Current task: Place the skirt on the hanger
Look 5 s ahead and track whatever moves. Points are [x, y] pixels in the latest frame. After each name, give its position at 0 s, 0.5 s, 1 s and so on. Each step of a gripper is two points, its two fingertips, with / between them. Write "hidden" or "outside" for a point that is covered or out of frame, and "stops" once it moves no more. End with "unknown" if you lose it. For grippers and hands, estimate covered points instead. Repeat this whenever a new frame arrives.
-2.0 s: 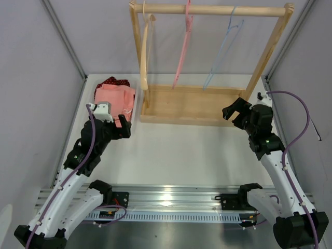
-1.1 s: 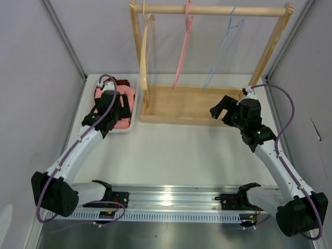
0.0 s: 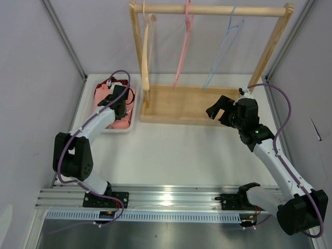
salmon pink skirt: [115, 105] [115, 105] [114, 104] [119, 109] [119, 113] [123, 112] [124, 112] [125, 113] [135, 114] [159, 123] [167, 132]
robot's left gripper: [115, 115]/[118, 114] [111, 104]/[111, 104] [97, 84]/[97, 84] [96, 77]/[96, 77] [101, 85]/[101, 85] [111, 87]/[111, 87] [114, 88]/[114, 88] [115, 89]/[115, 89] [114, 88]/[114, 88] [115, 83]/[115, 83] [136, 93]/[136, 93]
robot's right gripper: [208, 110]/[222, 116] [198, 112]/[212, 117] [178, 118]/[193, 119] [144, 133]/[156, 130] [130, 147]/[141, 143] [108, 142]/[124, 138] [118, 144]/[129, 143] [131, 145]/[132, 145] [157, 126]/[157, 126] [187, 108]/[187, 108] [213, 94]/[213, 94]

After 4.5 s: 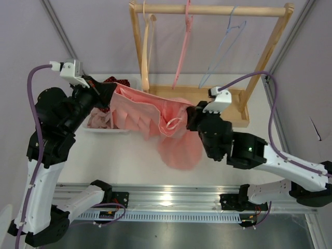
salmon pink skirt: [160, 123] [167, 132] [175, 140] [181, 147] stops
robot's left gripper: [115, 83]/[115, 83] [137, 94]/[137, 94] [149, 118]/[149, 118] [153, 133]/[153, 133] [155, 141]/[155, 141] [157, 142]/[157, 142] [155, 140]/[159, 140] [159, 150]/[161, 150] [172, 159]/[172, 159] [170, 156]/[170, 156] [168, 148]/[168, 148]
robot's right gripper: [190, 106]/[190, 106] [213, 94]/[213, 94] [209, 115]/[209, 115] [205, 131]/[205, 131] [203, 142]/[203, 142] [203, 143]/[204, 144] [202, 145]/[205, 146] [200, 141]/[203, 142] [198, 141]/[201, 142] [198, 141]/[202, 142] [202, 147]/[210, 149]

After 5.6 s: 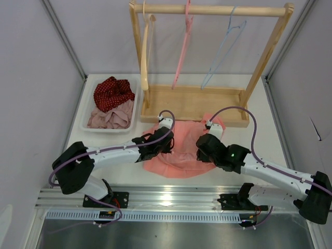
robot's left gripper: [169, 144]/[169, 144] [170, 141]/[170, 141] [171, 140]/[171, 140] [170, 139]/[170, 139] [170, 140]/[170, 140] [169, 137]/[169, 137] [165, 138]/[166, 138] [163, 139]/[165, 139] [169, 133]/[177, 135] [175, 128]/[182, 134] [210, 70]/[223, 78]
robot's right gripper: [198, 153]/[204, 153] [189, 155]/[193, 155] [183, 167]/[188, 166] [193, 154]/[199, 154] [199, 146]/[207, 146] [205, 141]/[206, 141] [181, 140]/[182, 140] [195, 142]/[196, 143] stops

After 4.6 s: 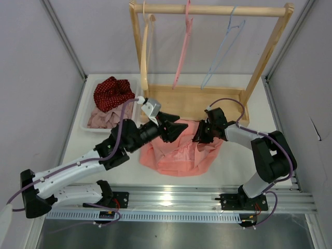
light blue wire hanger: [225, 48] [225, 48] [222, 44] [223, 46] [224, 47] [225, 47] [226, 47] [226, 40] [218, 42] [200, 62] [170, 109]
robot's left gripper: [180, 117]/[188, 124] [220, 61]/[236, 69] [216, 52]/[231, 59] [217, 58]/[231, 65] [215, 49]/[229, 56] [215, 49]/[227, 54] [223, 54]/[223, 54] [224, 48]/[224, 48] [219, 51]/[219, 51] [200, 61]/[200, 61] [166, 116]/[166, 116]
robot's right gripper: [194, 140]/[196, 141] [193, 141]/[195, 141] [192, 141]/[194, 142] [189, 140]/[191, 141] [188, 140]/[190, 141] [188, 140]/[190, 141] [188, 140]/[190, 140] [188, 140]/[189, 140] [187, 140]/[189, 140] [187, 140]/[190, 140] [189, 140]/[193, 141]

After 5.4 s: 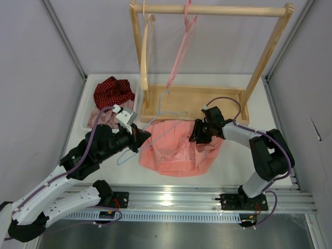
light blue wire hanger: [153, 131] [156, 146] [160, 144] [165, 139] [166, 138] [166, 138] [167, 137] [170, 137] [172, 138] [174, 140] [176, 142]
robot's left gripper: [151, 134]/[151, 134] [151, 153]/[151, 153] [156, 144]/[156, 144] [159, 139]/[159, 139] [160, 137]/[160, 137] [161, 137]/[161, 137] [163, 137]/[163, 137] [168, 137]/[168, 137] [169, 138]/[169, 138] [171, 143]/[171, 143] [170, 146]/[170, 146]
robot's right gripper: [190, 140]/[196, 142] [191, 139]/[197, 141] [189, 138]/[199, 140] [192, 138]/[203, 140] [192, 161]/[199, 161] [204, 159]/[211, 158] [204, 162]/[210, 161] [201, 164]/[206, 163] [203, 162]/[204, 162] [206, 154]/[206, 154] [210, 146]/[210, 146]

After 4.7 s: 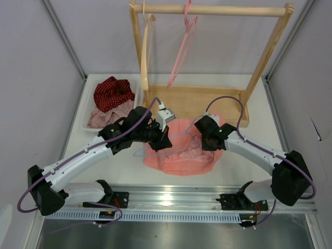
light blue wire hanger: [175, 142] [176, 143] [178, 144] [178, 144] [179, 147] [180, 146] [180, 146] [179, 146] [178, 150] stops
robot's left gripper: [172, 145]/[172, 145] [169, 145]/[169, 145] [174, 146]/[174, 146] [171, 143]/[171, 143] [172, 150]/[172, 150] [175, 147]/[175, 147] [173, 147]/[173, 147] [172, 146]/[172, 146] [171, 150]/[171, 150] [171, 151]/[171, 151] [173, 152]/[173, 152]
robot's right gripper: [208, 148]/[208, 148] [211, 146]/[211, 146] [214, 144]/[214, 144] [219, 147]/[219, 147] stops

